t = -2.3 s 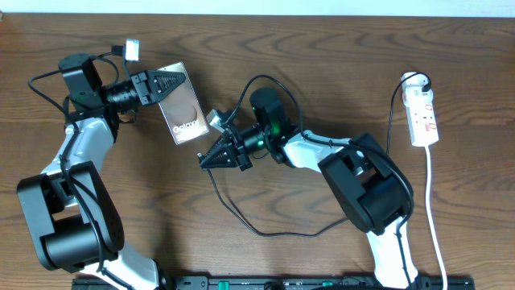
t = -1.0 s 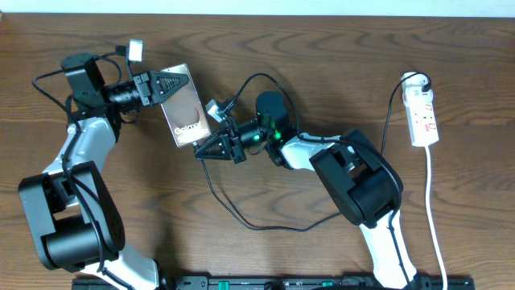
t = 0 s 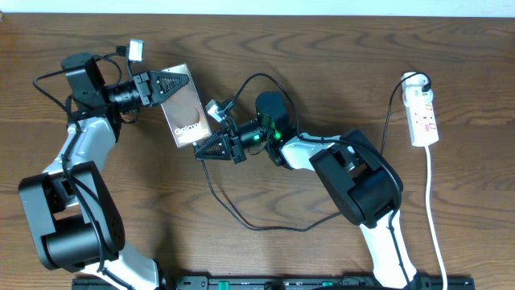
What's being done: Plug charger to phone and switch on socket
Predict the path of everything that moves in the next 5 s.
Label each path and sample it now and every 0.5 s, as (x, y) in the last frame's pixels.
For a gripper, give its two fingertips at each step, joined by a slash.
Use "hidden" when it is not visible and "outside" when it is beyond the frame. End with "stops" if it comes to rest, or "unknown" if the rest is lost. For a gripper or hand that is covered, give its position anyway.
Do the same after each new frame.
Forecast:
Galaxy smartphone: (184, 106) (184, 106) (184, 106) (184, 106) (184, 106) (184, 106) (184, 104) (182, 103) (183, 103) (179, 104) (170, 103)
black charging cable: (334, 216) (334, 216) (334, 216) (334, 216) (334, 216) (334, 216) (333, 215) (332, 213) (331, 213) (330, 211) (327, 208)
robot's left gripper: (186, 79)/(186, 79) (186, 79)/(187, 79) (186, 79)/(187, 79) (186, 79)/(187, 79) (187, 79)/(187, 79) (187, 79)/(187, 79) (186, 79)/(186, 79) (185, 77)/(185, 77) (184, 76)/(184, 76) (186, 78)/(187, 78) (154, 75)/(154, 75)
robot's right gripper: (196, 154)/(196, 154) (196, 155)/(196, 155) (196, 155)/(196, 155) (197, 155)/(197, 155) (199, 153)/(199, 153) (197, 153)/(197, 153) (196, 151)/(196, 151) (194, 149)/(194, 149) (194, 147)/(194, 147) (193, 147)/(192, 134) (210, 125)/(212, 120)

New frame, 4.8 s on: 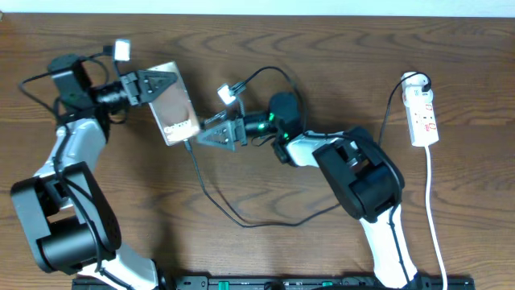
Galaxy smartphone: (173, 103) (165, 103) (158, 103) (168, 119) (179, 137) (185, 162) (186, 167) (187, 169) (187, 171) (188, 173) (188, 175)
black charging cable: (329, 209) (325, 207) (322, 205) (331, 212) (342, 217) (351, 222) (352, 223) (353, 224) stops
robot's left gripper: (172, 76)/(172, 76) (153, 75)/(153, 75) (153, 75)/(153, 75) (168, 99)/(168, 98) (176, 117)/(176, 116) (179, 143)/(180, 142) (180, 150)/(181, 149) (181, 151)/(181, 151) (180, 153)/(183, 150) (180, 155)/(186, 148) (180, 159)/(188, 148)
robot's right gripper: (200, 136)/(201, 127) (214, 122)/(223, 126) (233, 110)/(257, 112) (262, 105)/(296, 105) (265, 105)/(299, 106) stops

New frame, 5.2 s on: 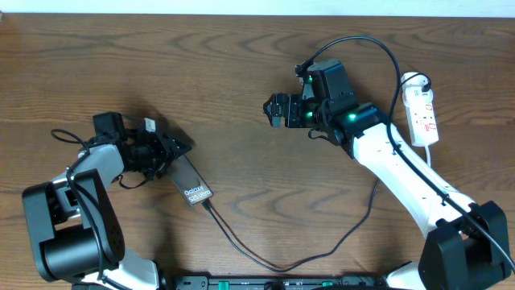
robot's left gripper: (179, 160)/(189, 148) (179, 163)/(190, 148) (176, 168)/(189, 151) (173, 172)/(187, 154) (172, 172)/(186, 155) (167, 169)/(182, 152) (139, 144)/(158, 128) (142, 125)/(166, 118) (167, 118)/(192, 119) (165, 119)/(191, 119) (167, 123)/(192, 122)
robot's right gripper: (266, 107)/(300, 108) (266, 107)/(300, 108) (266, 107)/(300, 108) (266, 107)/(300, 108) (266, 107)/(300, 108) (266, 107)/(300, 108) (266, 107)/(300, 108) (286, 110)/(320, 114) (426, 86)/(464, 106) (461, 96)/(489, 113) (432, 98)/(448, 104)

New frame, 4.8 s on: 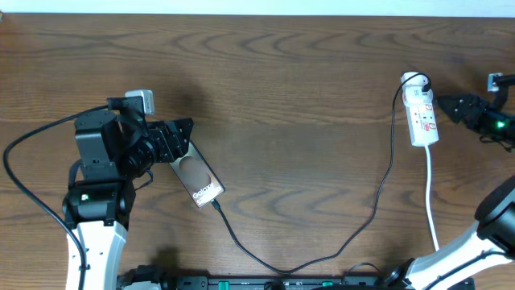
robot's right gripper: (438, 98)/(454, 106) (426, 96)/(449, 104) (415, 91)/(442, 98) (410, 96)/(433, 107) (408, 98)/(432, 109) (407, 101)/(433, 112) (411, 93)/(437, 103) (408, 97)/(433, 108) (402, 95)/(428, 105) stops

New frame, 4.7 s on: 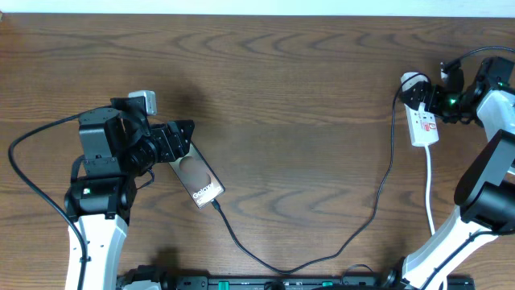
robot's right gripper: (401, 97)/(427, 107) (400, 98)/(426, 107) (400, 98)/(427, 107) (404, 91)/(432, 99) (402, 96)/(430, 105) (401, 96)/(429, 105) (399, 96)/(427, 105) (398, 98)/(426, 107) (414, 98)/(449, 110) (459, 80)/(501, 103) (459, 81)/(501, 105)

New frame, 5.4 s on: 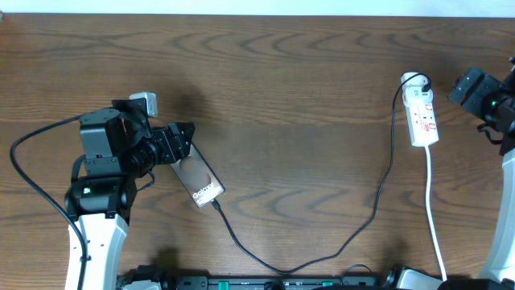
robot's left gripper: (169, 128)/(193, 126) (169, 128)/(193, 126) (162, 145)/(189, 147) (167, 160)/(196, 171) (160, 163)/(189, 171) stops
robot's right gripper: (459, 81)/(501, 105) (459, 81)/(501, 105) (459, 81)/(501, 105) (460, 82)/(501, 106) (460, 82)/(501, 106) (460, 82)/(501, 106) (460, 82)/(501, 106) (460, 82)/(501, 106) (459, 84)/(501, 108) (439, 73)/(484, 89) (405, 141)/(447, 151)

